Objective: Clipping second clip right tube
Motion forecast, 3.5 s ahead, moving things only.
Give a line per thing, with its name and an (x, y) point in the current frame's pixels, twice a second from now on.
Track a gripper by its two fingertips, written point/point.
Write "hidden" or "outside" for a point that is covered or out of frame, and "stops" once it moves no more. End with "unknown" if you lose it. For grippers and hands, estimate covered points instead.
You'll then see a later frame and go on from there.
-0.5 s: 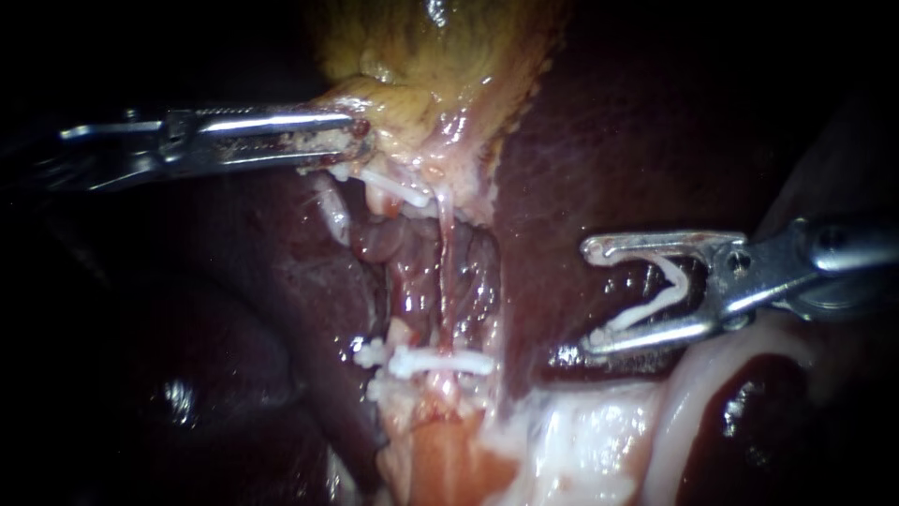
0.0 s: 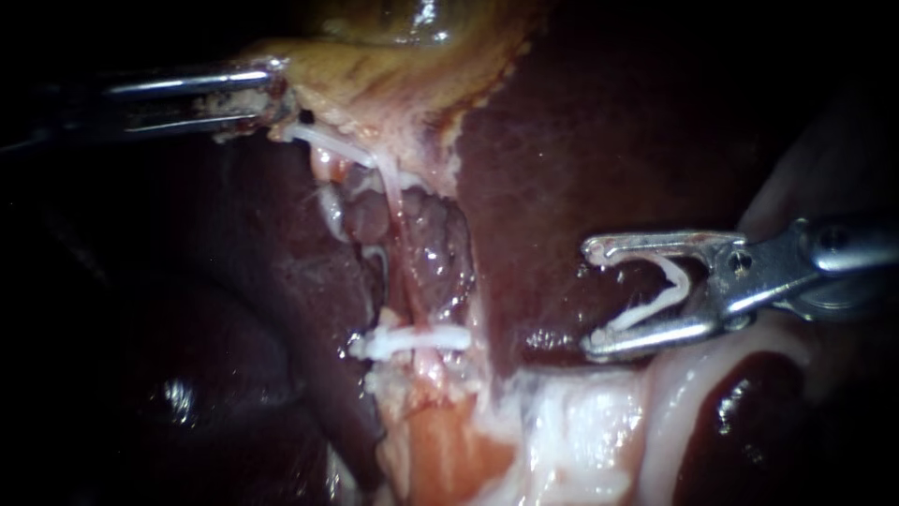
white surgical clip: (643, 292) (560, 298) (477, 304) (416, 329) (407, 389) (403, 398) (399, 384) (395, 371)
thin pink tissue tube: (405, 256) (406, 256) (407, 257) (406, 260) (392, 281) (389, 287) (393, 287) (398, 287)
right gripper: (586, 249)/(586, 351) (509, 259)/(504, 355) (431, 269)/(422, 358) (372, 294)/(361, 381) (348, 347)/(347, 450) (341, 361)/(339, 464) (335, 368)/(334, 431) (329, 374)/(329, 398)

